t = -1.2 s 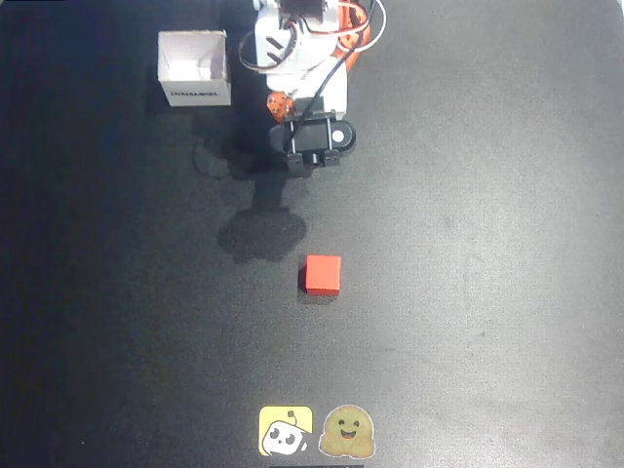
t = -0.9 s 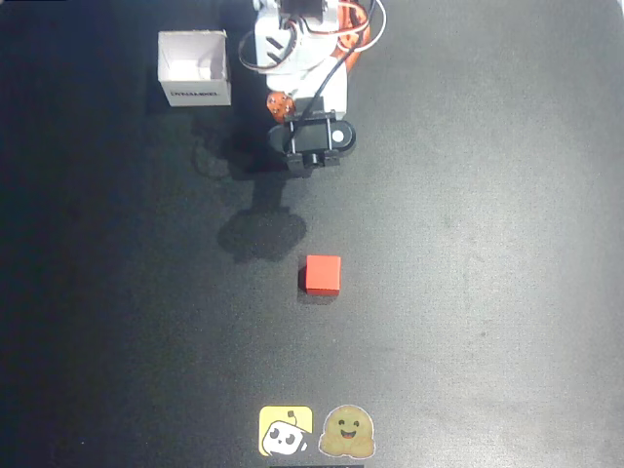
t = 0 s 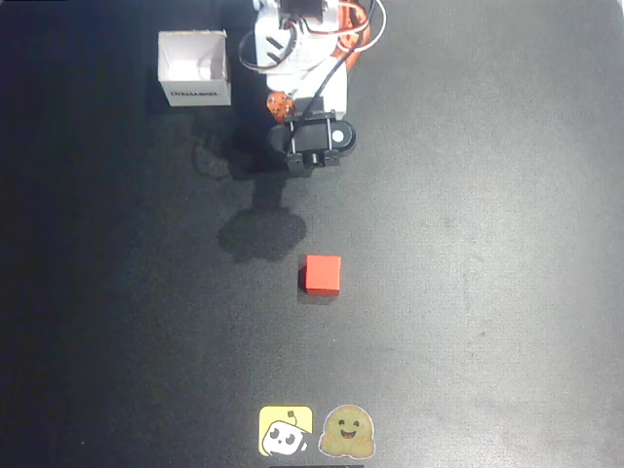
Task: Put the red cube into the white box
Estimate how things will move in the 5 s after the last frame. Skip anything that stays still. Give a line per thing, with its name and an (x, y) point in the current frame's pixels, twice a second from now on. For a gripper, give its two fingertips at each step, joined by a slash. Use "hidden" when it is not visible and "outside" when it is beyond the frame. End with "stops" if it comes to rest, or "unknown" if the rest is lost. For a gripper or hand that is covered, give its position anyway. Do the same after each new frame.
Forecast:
red cube: (323, 275) (323, 275) (323, 275) (323, 275) hidden (323, 275) (324, 275) (325, 270) (299, 234) (235, 137) (211, 97)
gripper: (316, 150)/(316, 150) (316, 150)/(316, 150) (314, 149)/(306, 150) (314, 164)/(302, 166) (326, 214)/(305, 217) (346, 251)/(315, 255) (348, 260)/(317, 265) (348, 263)/(328, 265) (325, 235)/(304, 234) (246, 118)/(231, 104) (197, 59)/(190, 42)

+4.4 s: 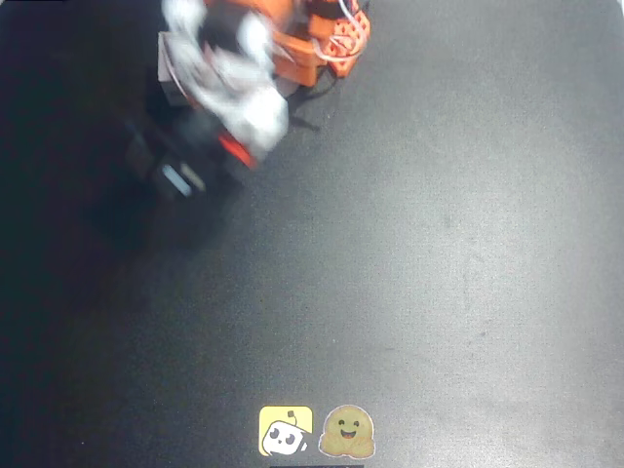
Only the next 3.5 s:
red cube: (240, 145) (215, 105) (191, 66) hidden hidden (204, 71) stops
gripper: (260, 140)/(243, 129) (197, 61)/(189, 44) (201, 54)/(193, 36) (191, 52)/(183, 39) (233, 138)/(233, 138) (290, 132)/(289, 132) (308, 130)/(307, 130) (308, 134)/(308, 134)

